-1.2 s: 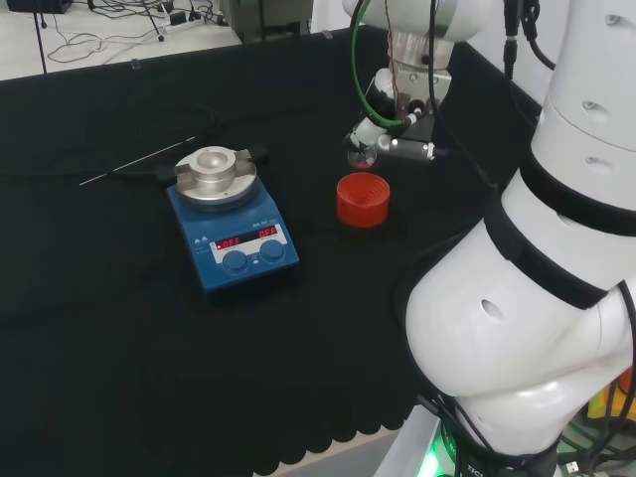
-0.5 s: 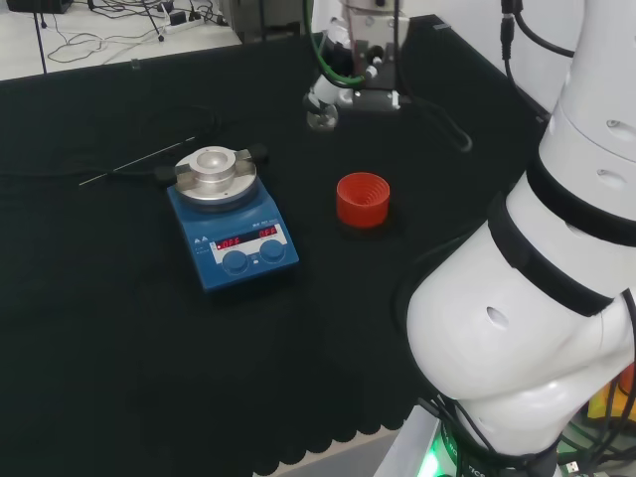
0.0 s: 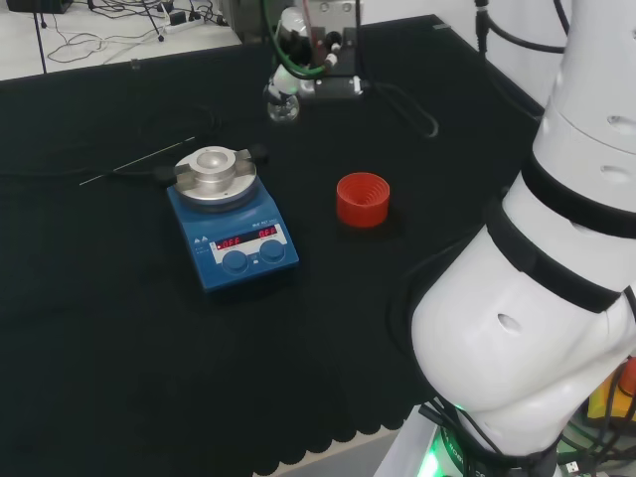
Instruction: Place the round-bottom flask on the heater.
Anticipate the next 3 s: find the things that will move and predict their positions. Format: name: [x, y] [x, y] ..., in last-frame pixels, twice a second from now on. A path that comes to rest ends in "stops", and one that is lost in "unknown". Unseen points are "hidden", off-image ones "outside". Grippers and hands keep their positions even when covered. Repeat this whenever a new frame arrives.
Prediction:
round-bottom glass flask with white neck: [285, 79] [237, 92] [214, 108] [214, 118] stops
robot's hand: [280, 87] [225, 98] [204, 118] [207, 126] [207, 132] [209, 134] [204, 124]

